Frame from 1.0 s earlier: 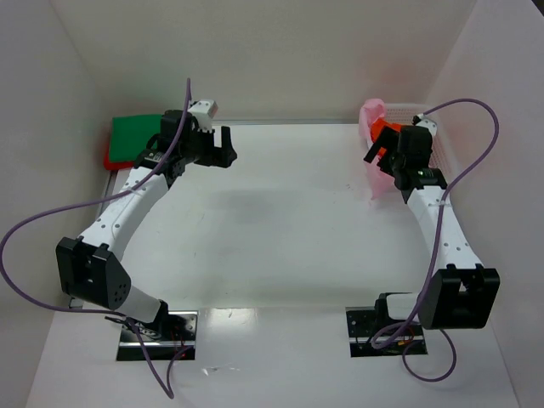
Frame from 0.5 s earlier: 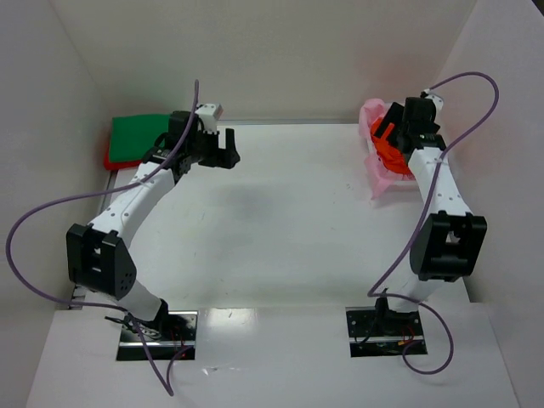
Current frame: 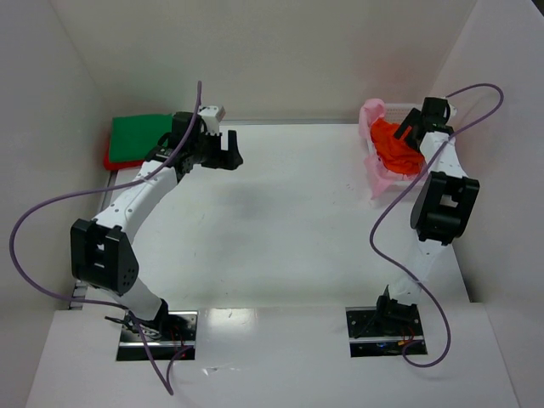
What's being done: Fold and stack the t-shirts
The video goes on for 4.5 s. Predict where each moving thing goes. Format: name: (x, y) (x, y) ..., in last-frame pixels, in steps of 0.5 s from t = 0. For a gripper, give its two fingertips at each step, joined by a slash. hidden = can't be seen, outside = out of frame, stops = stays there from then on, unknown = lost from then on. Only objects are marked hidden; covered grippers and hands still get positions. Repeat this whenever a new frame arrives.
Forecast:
orange t-shirt: (395, 146) (395, 146) (392, 141) (321, 130) (305, 139) (272, 131) (222, 125) (223, 129) (239, 132) (242, 133)
robot's left gripper: (218, 157)/(242, 161) (220, 162)/(243, 165) (242, 157)/(261, 166) (295, 160)/(306, 178) (312, 161)/(312, 161) (237, 116)/(237, 116) (202, 102)/(202, 102) (216, 82)/(216, 82) (234, 95)/(234, 95) (244, 104)/(244, 104)
robot's right gripper: (400, 139)/(422, 154) (402, 148)/(409, 152) (405, 136)/(405, 136) (350, 97)/(350, 97) (338, 132)/(338, 132) (361, 120)/(361, 120) (362, 120)/(367, 124) (339, 110)/(360, 122) (270, 123)/(292, 117) (233, 140)/(253, 129)

